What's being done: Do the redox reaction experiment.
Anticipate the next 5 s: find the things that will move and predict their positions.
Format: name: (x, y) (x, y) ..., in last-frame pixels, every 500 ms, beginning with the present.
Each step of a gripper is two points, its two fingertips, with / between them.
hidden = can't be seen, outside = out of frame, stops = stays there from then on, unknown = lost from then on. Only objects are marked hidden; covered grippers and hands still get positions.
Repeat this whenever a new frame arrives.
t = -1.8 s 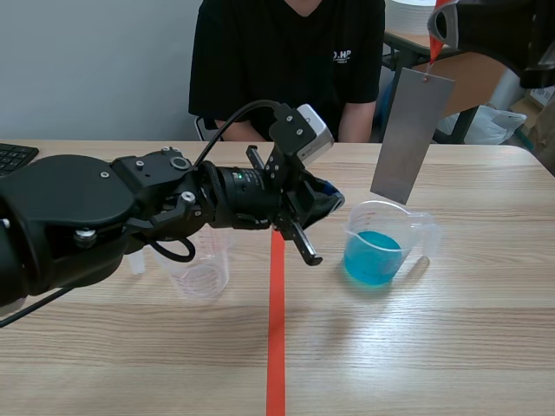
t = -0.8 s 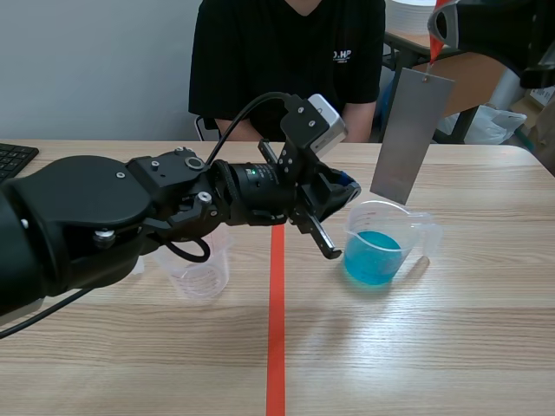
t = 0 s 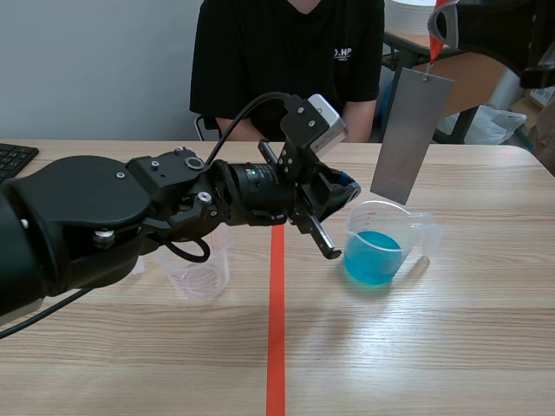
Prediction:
metal plate with red tab: (411, 129) (411, 129) (410, 129) (411, 109) (384, 84) (298, 81) (207, 102) (176, 123) (184, 147) (189, 163) (177, 199)
robot's left gripper: (351, 183)/(351, 183) (305, 175)/(305, 175) (129, 236)/(129, 236) outside outside outside outside outside outside outside outside
robot's right gripper: (439, 22)/(440, 21) (439, 22)/(440, 21) (439, 22)/(440, 21) (439, 20)/(441, 18) outside outside outside (148, 1)/outside (148, 46)/(149, 45) (165, 68)/(166, 67) (153, 111)/(154, 110)

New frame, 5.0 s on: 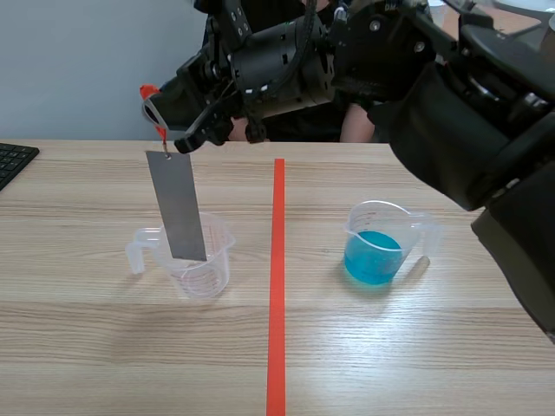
metal plate with red tab: (177, 199) (192, 207) (198, 213) (194, 221) (182, 250) (176, 267) stops
robot's left gripper: outside outside outside outside outside/(24, 369) outside/(50, 303) outside/(54, 310) outside/(44, 252) outside/(69, 228) (22, 193)/(106, 244) (44, 185)/(121, 250)
robot's right gripper: (153, 111)/(154, 110) (169, 130)/(170, 129) (169, 143)/(170, 142) (168, 149)/(173, 143) (127, 184)/(164, 140) (38, 203)/(102, 149) (160, 187)/(210, 140) (250, 234)/(304, 162) (305, 300)/(372, 201) (351, 274)/(417, 181) (353, 275)/(419, 180)

